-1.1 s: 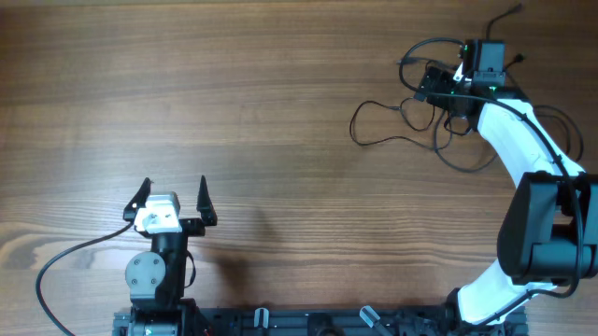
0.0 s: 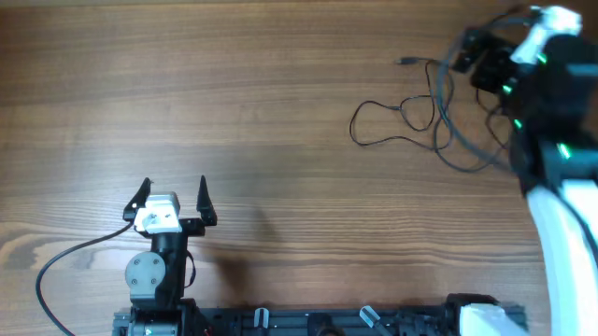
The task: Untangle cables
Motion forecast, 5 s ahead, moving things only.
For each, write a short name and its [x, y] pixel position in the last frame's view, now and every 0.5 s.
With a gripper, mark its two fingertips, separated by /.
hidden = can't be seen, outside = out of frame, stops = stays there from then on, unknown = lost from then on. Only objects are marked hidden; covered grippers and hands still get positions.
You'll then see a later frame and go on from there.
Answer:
robot's right gripper: [472, 30]/[522, 48] [507, 78]/[567, 95] [456, 178]/[506, 194] [440, 207]/[485, 221] [443, 193]/[487, 206] [462, 162]/[510, 168] [450, 165]/[494, 171] [448, 167]/[492, 173] [438, 173]/[494, 167] stops

